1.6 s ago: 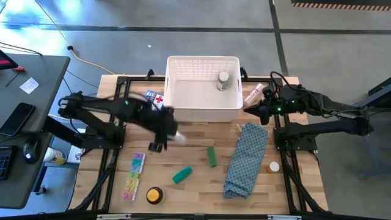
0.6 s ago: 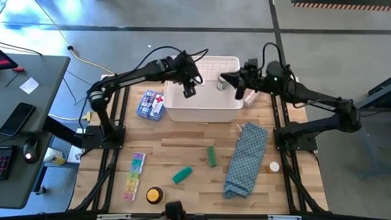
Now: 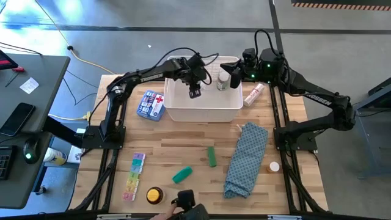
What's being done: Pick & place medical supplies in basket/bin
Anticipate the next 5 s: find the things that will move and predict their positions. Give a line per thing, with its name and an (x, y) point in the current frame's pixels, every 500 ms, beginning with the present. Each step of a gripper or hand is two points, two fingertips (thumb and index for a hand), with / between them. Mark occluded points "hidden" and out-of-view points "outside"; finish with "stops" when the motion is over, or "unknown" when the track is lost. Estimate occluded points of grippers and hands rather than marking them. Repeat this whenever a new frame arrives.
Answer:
hand on the left: (177, 215)/(175, 205) (177, 213)/(175, 202) (178, 211)/(174, 199) (175, 213)/(171, 201) (168, 216)/(164, 204) outside outside outside outside outside outside
robot's left gripper: (197, 81)/(199, 88) (197, 84)/(198, 91) (195, 82)/(197, 91) (192, 83)/(194, 93) (188, 76)/(191, 84) (179, 66)/(179, 67) (172, 54)/(172, 55) (162, 52)/(163, 54) (159, 50)/(162, 54) (160, 49)/(163, 54) (163, 47)/(166, 51)
robot's right gripper: (220, 66)/(220, 66) (223, 76)/(223, 76) (222, 76)/(222, 76) (222, 76)/(222, 76) (215, 67)/(215, 67) (213, 57)/(213, 57) (195, 65)/(195, 65) (189, 75)/(190, 73) (192, 85)/(195, 78) (192, 87)/(196, 80) (193, 88)/(197, 81)

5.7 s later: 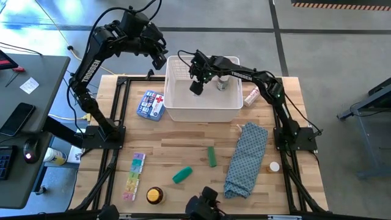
robot's left gripper: (164, 48)/(168, 52) (164, 48)/(168, 52) (165, 47)/(168, 51) (173, 46)/(175, 51) (174, 47)/(177, 51) (171, 43)/(173, 47) (168, 42)/(171, 47) (170, 44)/(172, 48) stops

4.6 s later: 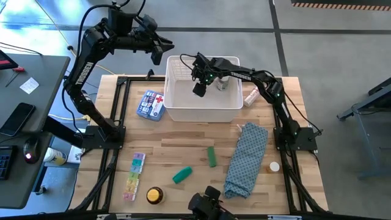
robot's left gripper: (171, 43)/(174, 47) (172, 45)/(174, 49) (168, 41)/(170, 45) (166, 40)/(169, 44) (166, 39)/(169, 43) (166, 38)/(169, 42) (165, 44)/(167, 48) (164, 46)/(166, 50) (164, 47)/(166, 51) stops

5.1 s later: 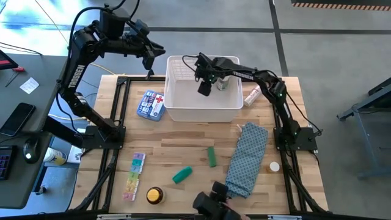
white plastic basket: (203, 89) (210, 86) (210, 87) stops
hand on the right: (224, 206)/(229, 200) (230, 202)/(236, 197) (230, 202)/(238, 197) (232, 201)/(241, 196) (233, 202)/(242, 198) (234, 204)/(243, 199) outside outside outside outside outside
robot's right gripper: (205, 84)/(207, 79) (212, 79)/(215, 74) (213, 81)/(216, 76) (216, 86)/(219, 78) (216, 82)/(219, 75) (206, 79)/(210, 73) (207, 86)/(207, 86) (211, 85)/(211, 85) (210, 86)/(210, 86) (207, 78)/(207, 78) (244, 60)/(244, 60)

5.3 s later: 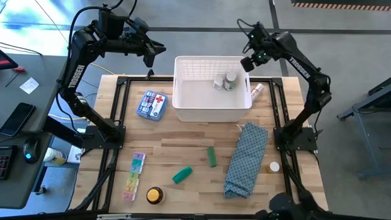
robot's right gripper: (257, 61)/(257, 61) (261, 82)/(261, 82) (248, 90)/(248, 90) (243, 89)/(243, 89) (245, 88)/(246, 88) (253, 78)/(257, 79) (257, 85)/(262, 88) (256, 91)/(260, 94) (253, 87)/(260, 93) (252, 87)/(260, 92) (248, 92)/(255, 97)

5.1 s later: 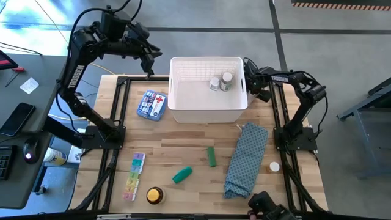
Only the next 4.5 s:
white bottle with pink label: (252, 95) (255, 89) (255, 69) (240, 60) (225, 72) (220, 84) (219, 90) (219, 93) stops
robot's left gripper: (159, 50)/(162, 54) (158, 49)/(161, 53) (160, 43)/(163, 47) (163, 28)/(166, 32) (164, 29)/(167, 33) (164, 29)/(168, 33) (165, 33)/(168, 37) stops
robot's right gripper: (248, 92)/(256, 96) (252, 91)/(256, 93) (258, 64)/(261, 67) (233, 55)/(236, 56) (218, 73)/(222, 72) (215, 87)/(219, 86) (214, 92)/(221, 90) (214, 94)/(222, 92) (200, 90)/(206, 88) (203, 99)/(204, 99)

